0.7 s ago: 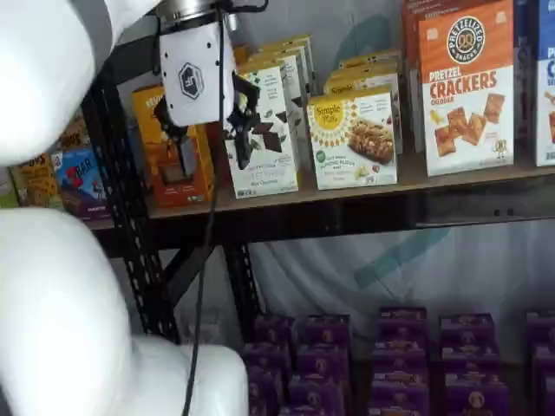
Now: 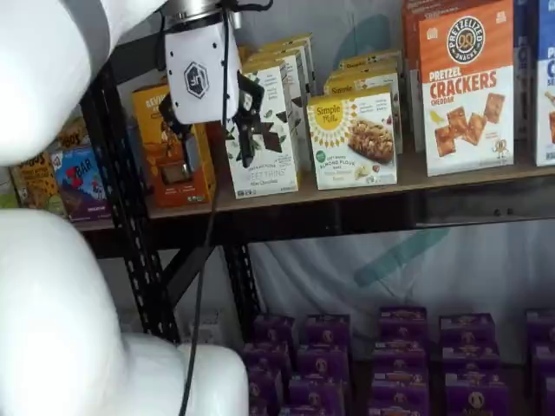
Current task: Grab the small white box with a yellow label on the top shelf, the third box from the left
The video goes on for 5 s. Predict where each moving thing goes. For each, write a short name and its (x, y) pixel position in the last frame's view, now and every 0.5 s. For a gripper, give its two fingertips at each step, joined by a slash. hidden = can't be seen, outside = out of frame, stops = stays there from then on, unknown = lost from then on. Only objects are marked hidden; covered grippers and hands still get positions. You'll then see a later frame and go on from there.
gripper: (195, 168)/(244, 164) (213, 161)/(262, 156) (227, 161)/(276, 155) (240, 158)/(288, 149) (249, 154)/(297, 146) (253, 153)/(302, 144) (258, 152)/(306, 143) (262, 150)/(311, 141) (263, 149)/(312, 140) (267, 148)/(316, 138) (279, 135)/(328, 125)

